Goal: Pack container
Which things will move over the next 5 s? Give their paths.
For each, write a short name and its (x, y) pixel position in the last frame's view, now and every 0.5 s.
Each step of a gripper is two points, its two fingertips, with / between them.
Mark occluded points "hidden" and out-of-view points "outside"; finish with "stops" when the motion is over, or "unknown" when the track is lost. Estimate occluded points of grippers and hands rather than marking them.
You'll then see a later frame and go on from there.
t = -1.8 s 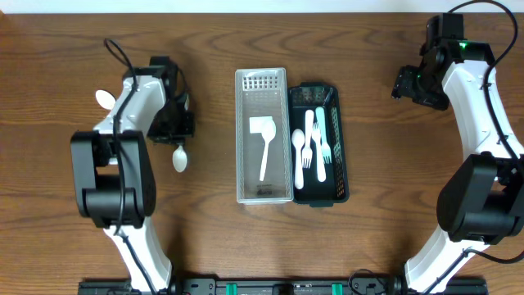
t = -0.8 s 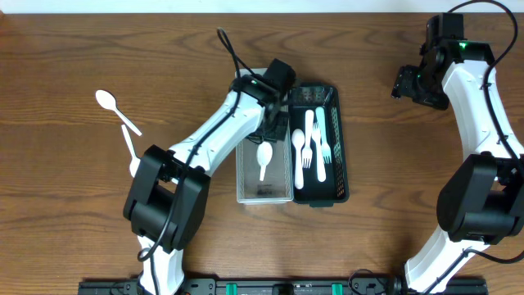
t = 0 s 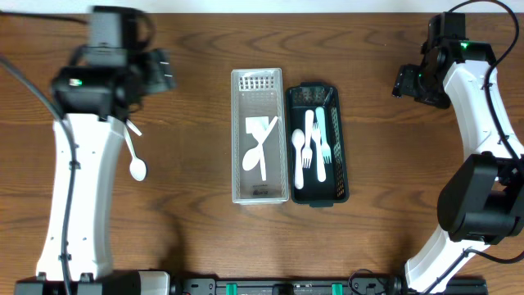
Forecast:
white plastic spoon: (116, 111) (116, 111) (116, 111) (116, 111) (116, 111) (116, 111) (115, 111) (115, 113) (143, 111) (224, 102) hidden
robot's left gripper: (110, 78)/(150, 67) (93, 98)/(122, 80) (107, 113)/(131, 95) (112, 116)/(134, 99) (113, 117)/(134, 101) (108, 121)/(129, 106) (113, 117)/(121, 111) (117, 114)/(118, 114) (137, 102)/(137, 102) (234, 94)/(235, 94) (261, 134)/(262, 135)

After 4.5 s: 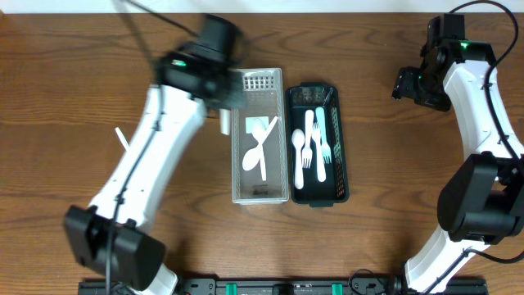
white plastic spoon: (224, 102) hidden (269, 136) stops
white plastic spoon: (132, 156) (132, 156) (132, 156) (132, 156) (132, 156) (132, 156) (132, 156) (132, 156) (131, 155) (182, 145) (245, 134)
robot's left gripper: (227, 91)/(228, 92) (261, 133)/(262, 133) (251, 121)/(269, 126) (98, 100)/(131, 90) (105, 152)/(129, 138) (122, 163)/(145, 151) (124, 160)/(146, 148) (130, 152)/(138, 147) (134, 150)/(135, 149) (149, 129)/(150, 129) (251, 117)/(251, 117)

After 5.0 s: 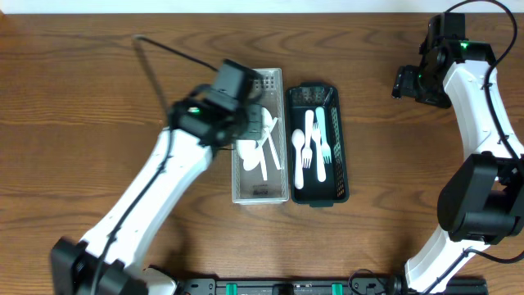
white plastic spoon: (245, 134) (260, 145) stops
robot's left gripper: (251, 117)/(251, 117) (258, 139)/(266, 140) (238, 110)/(273, 117) (129, 67)/(172, 57) (130, 54)/(175, 50) (118, 49)/(167, 47) (115, 120)/(166, 117) (108, 153)/(160, 148) stops
robot's right gripper: (399, 92)/(429, 99) (398, 91)/(430, 99) (399, 57)/(438, 65) (406, 16)/(450, 23) (413, 14)/(459, 22) (418, 32)/(467, 40) (411, 82)/(458, 90) (406, 118)/(453, 126) (391, 164)/(434, 171) (390, 176)/(435, 181) (400, 183)/(451, 186)

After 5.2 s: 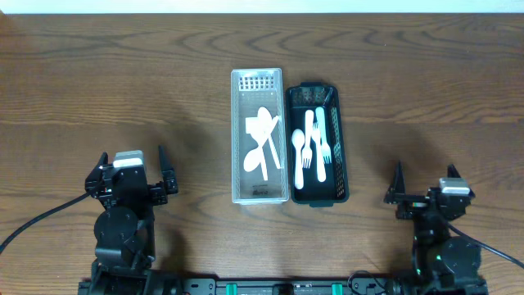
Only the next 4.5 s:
robot's left gripper: (107, 154)/(158, 148) (107, 154)/(158, 148) (107, 154)/(158, 148) (100, 157)/(152, 150) (104, 165)/(157, 159) (132, 162)/(179, 160) (140, 166)/(184, 165) stops
robot's right gripper: (399, 162)/(449, 165) (388, 163)/(434, 165) stops

